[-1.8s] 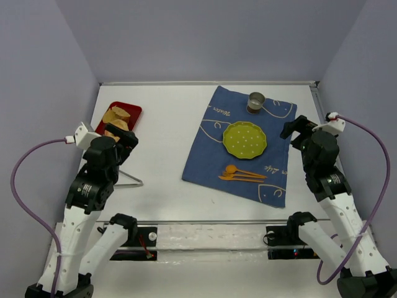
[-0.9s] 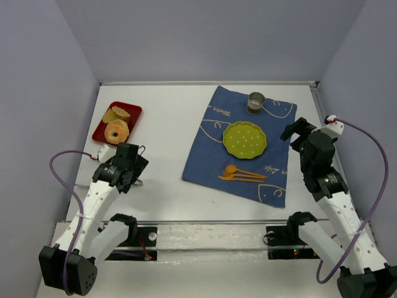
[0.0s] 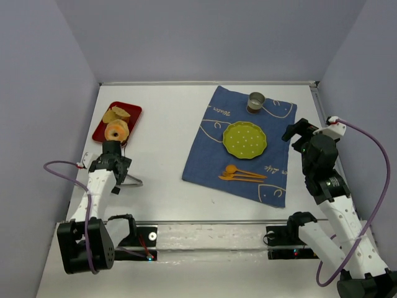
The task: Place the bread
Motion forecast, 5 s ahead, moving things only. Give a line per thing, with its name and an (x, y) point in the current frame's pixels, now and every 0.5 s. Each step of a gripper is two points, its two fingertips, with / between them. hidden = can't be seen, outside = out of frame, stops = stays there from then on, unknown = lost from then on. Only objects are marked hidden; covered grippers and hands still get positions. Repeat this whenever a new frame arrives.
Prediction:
metal tongs: (112, 176) (112, 174) (111, 172) (108, 165) (104, 150) (105, 139) (111, 134) (116, 130) (119, 128) stops
robot's left gripper: (117, 187)/(125, 168) (120, 186)/(127, 167) (119, 183)/(124, 170) (115, 178)/(118, 171) (109, 157)/(113, 151) (113, 147)/(119, 141) (113, 152)/(122, 146) (122, 148)/(131, 144) stops
robot's right gripper: (290, 125)/(311, 135) (289, 124)/(311, 134) (289, 124)/(312, 134) (290, 124)/(312, 134) (291, 125)/(313, 135) (293, 125)/(315, 136) (293, 125)/(315, 136) (294, 126)/(317, 137) (295, 126)/(318, 138) stops

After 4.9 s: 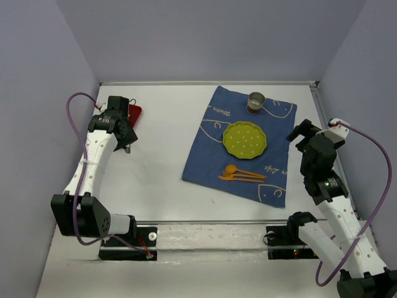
metal tongs: (122, 127) (122, 126) (122, 122) (168, 117) (230, 121) (243, 131) (246, 135) (239, 124) (218, 105) (183, 92) (182, 103)
orange bagel: hidden hidden hidden hidden (233, 116) hidden hidden hidden (243, 140) stops
robot's left gripper: (120, 147)/(130, 142) (121, 147)/(129, 143) (120, 140)/(128, 136) (168, 127)/(176, 125) (230, 135)/(237, 136) (236, 146)/(243, 149) (234, 146)/(245, 151) (233, 139)/(243, 143) (192, 102)/(202, 102) (180, 98)/(188, 99) (174, 107)/(187, 109)

